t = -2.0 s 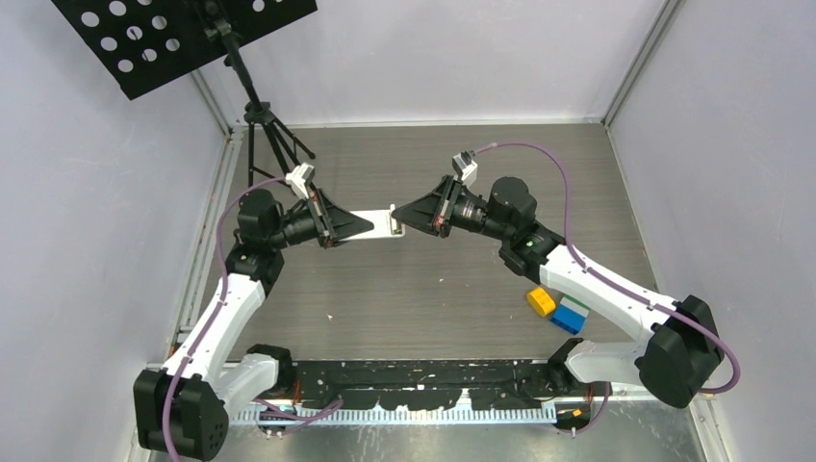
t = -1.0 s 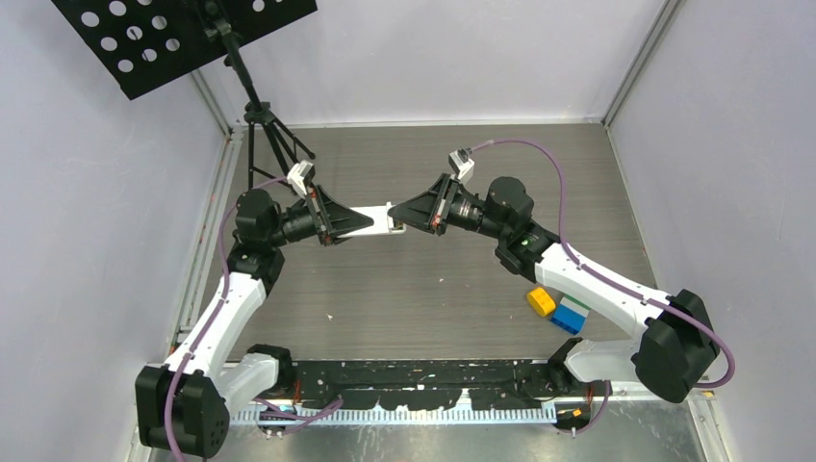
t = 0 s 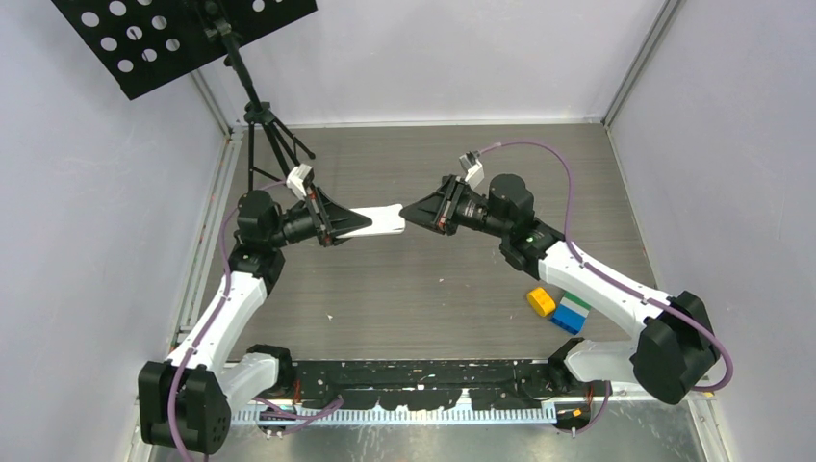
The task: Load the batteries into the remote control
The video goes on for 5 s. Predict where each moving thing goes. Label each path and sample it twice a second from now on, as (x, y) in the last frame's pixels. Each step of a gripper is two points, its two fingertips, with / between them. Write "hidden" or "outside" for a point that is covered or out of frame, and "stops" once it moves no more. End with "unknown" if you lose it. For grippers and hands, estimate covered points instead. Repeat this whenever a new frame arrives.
white remote control: (375, 221) (377, 223) (375, 223) (376, 218) (382, 221) (388, 226) (393, 228) (392, 223) (389, 214) (387, 206) (392, 213)
robot's left gripper: (371, 223)/(372, 220) (373, 226)/(373, 222) (373, 226)/(373, 223) (376, 219)/(377, 216) (381, 225)/(382, 222) (387, 229)/(388, 226) (389, 231)/(390, 228) (388, 222)/(388, 219) (388, 222)/(388, 220) (387, 209)/(387, 206) (393, 217)/(393, 215)
robot's right gripper: (401, 213)/(402, 215) (404, 218)/(410, 222) (402, 222)/(406, 224) (396, 214)/(400, 216) (402, 219)/(406, 221) (401, 224)/(409, 227) (403, 227)/(413, 232) (412, 223)/(418, 232) (408, 217)/(409, 219) (402, 199)/(402, 201) (401, 211)/(403, 212)

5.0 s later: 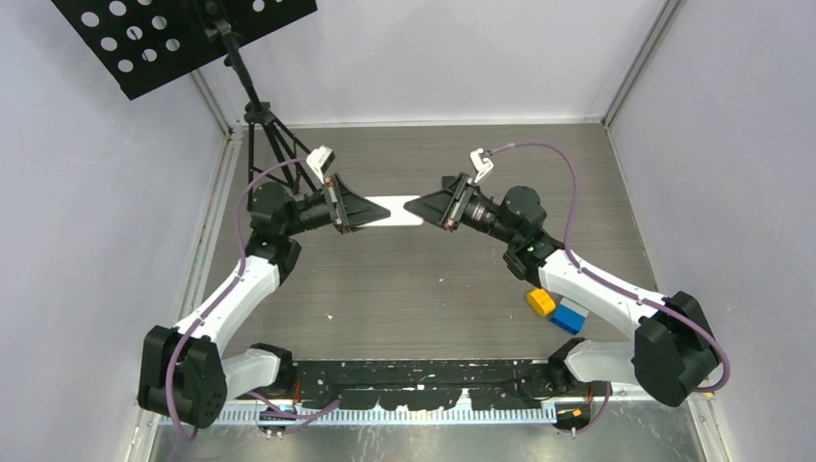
white remote control: (391, 211) (398, 237) (398, 228) (395, 225) (416, 210) (519, 175) hidden (478, 222) hidden (498, 221) (498, 221)
robot's left gripper: (392, 214)/(391, 212) (397, 238)/(397, 237) (395, 230)/(395, 229) (393, 227)/(393, 226) (378, 226)/(392, 219) (353, 244)/(378, 235) (349, 247)/(376, 238) (345, 250)/(373, 241) (329, 246)/(361, 239) (309, 238)/(344, 232) (263, 234)/(304, 229)
robot's right gripper: (403, 207)/(405, 209) (396, 238)/(398, 236) (415, 237)/(416, 236) (406, 230)/(406, 231) (427, 216)/(431, 216) (514, 216)/(521, 215) (506, 217)/(511, 215) (481, 236)/(497, 229) (470, 241)/(498, 235) (497, 205)/(534, 207) (618, 208)/(655, 228)

